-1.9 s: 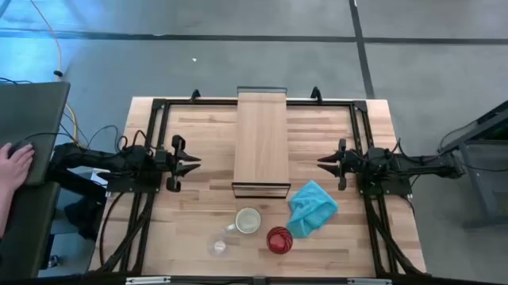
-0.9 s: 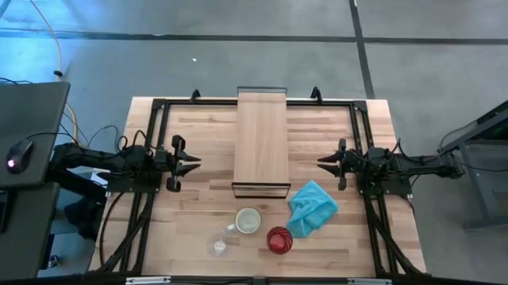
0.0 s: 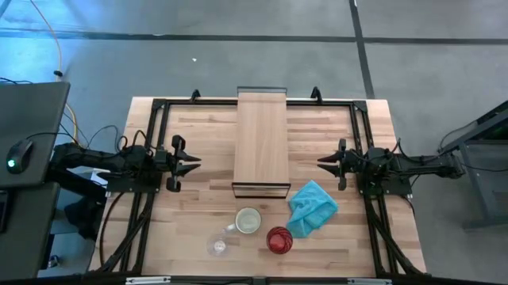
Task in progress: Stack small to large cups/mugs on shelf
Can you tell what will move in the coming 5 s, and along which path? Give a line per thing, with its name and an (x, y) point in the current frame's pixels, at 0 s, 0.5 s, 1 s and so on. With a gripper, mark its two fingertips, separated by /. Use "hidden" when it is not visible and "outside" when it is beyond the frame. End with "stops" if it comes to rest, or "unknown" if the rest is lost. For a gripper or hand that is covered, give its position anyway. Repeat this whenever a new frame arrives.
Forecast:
robot's right gripper: (316, 165)/(317, 161) (316, 165)/(317, 161) (316, 165)/(317, 161) (316, 160)/(317, 156) (320, 146)/(322, 142) (320, 146)/(322, 142) (320, 146)/(322, 142) (320, 147)/(321, 144) (318, 150)/(320, 147) stops

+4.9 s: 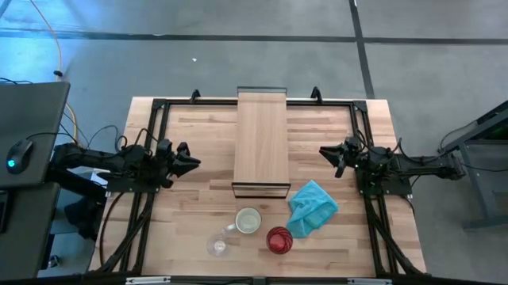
robot's left gripper: (201, 163)/(199, 165) (201, 160)/(200, 162) (203, 162)/(202, 165) (199, 166)/(197, 168) (199, 166)/(198, 169) (200, 163)/(200, 166) (203, 167)/(202, 170) (203, 167)/(203, 170) (204, 164)/(203, 167) (205, 167)/(204, 170) (199, 187)/(197, 189)
robot's right gripper: (318, 150)/(319, 148) (319, 150)/(319, 147) (318, 153)/(318, 151) (318, 153)/(318, 150) (321, 148)/(321, 144) (321, 148)/(321, 145) (320, 151)/(321, 147) (323, 162)/(322, 158) (300, 188)/(299, 183) (296, 212)/(295, 207) (275, 212)/(274, 207)

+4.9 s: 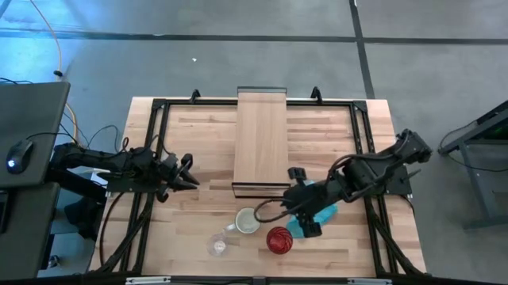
robot's right gripper: (281, 212)/(280, 207) (253, 215)/(251, 210) (236, 224)/(234, 219) (222, 243)/(219, 239) (222, 259)/(219, 255) (224, 261)/(220, 257) (221, 259)/(218, 255) (219, 253)/(216, 249) (222, 256)/(219, 252) stops

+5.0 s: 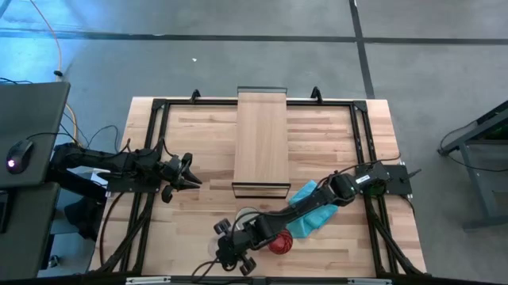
clear plastic cup: (218, 245) (217, 242) (217, 241) (217, 241) (217, 241) (218, 239) (217, 238) (215, 236) (219, 221) (229, 203) (234, 187)
robot's right gripper: (223, 256)/(220, 252) (222, 254)/(218, 248) (220, 251)/(217, 245) (220, 249)/(218, 243) (220, 248)/(218, 245) (220, 246)/(220, 246) (218, 247)/(218, 247) (215, 247)/(215, 247) (218, 233)/(218, 233) (231, 210)/(231, 210) (233, 202)/(233, 202)

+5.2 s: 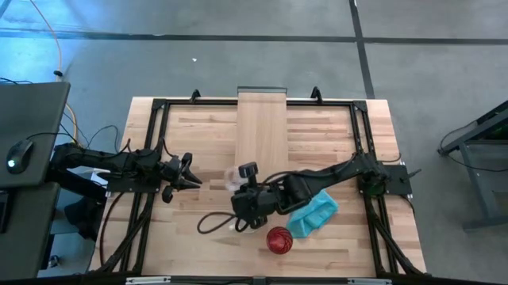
clear plastic cup: (237, 180) (250, 155) (261, 125) (265, 107) (265, 101) stops
robot's right gripper: (236, 192)/(236, 192) (246, 166)/(246, 166) (253, 130)/(253, 130) (260, 104)/(260, 104) (257, 103)/(257, 103) (257, 100)/(257, 100) (257, 99)/(257, 99) (258, 101)/(258, 101) stops

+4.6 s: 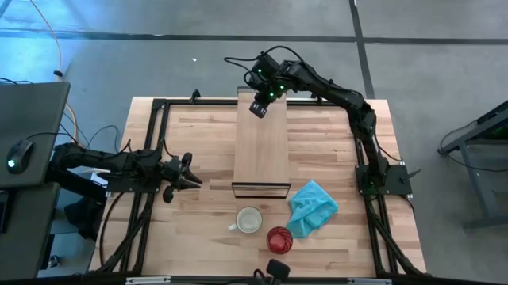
robot's right gripper: (256, 104)/(256, 104) (257, 104)/(257, 104) (256, 106)/(257, 104) (256, 106)/(258, 103) (259, 104)/(261, 101) (272, 126)/(274, 122) (275, 165)/(276, 161) (298, 191)/(297, 186) (317, 214)/(317, 208) (317, 219)/(319, 214) (298, 225)/(301, 218)

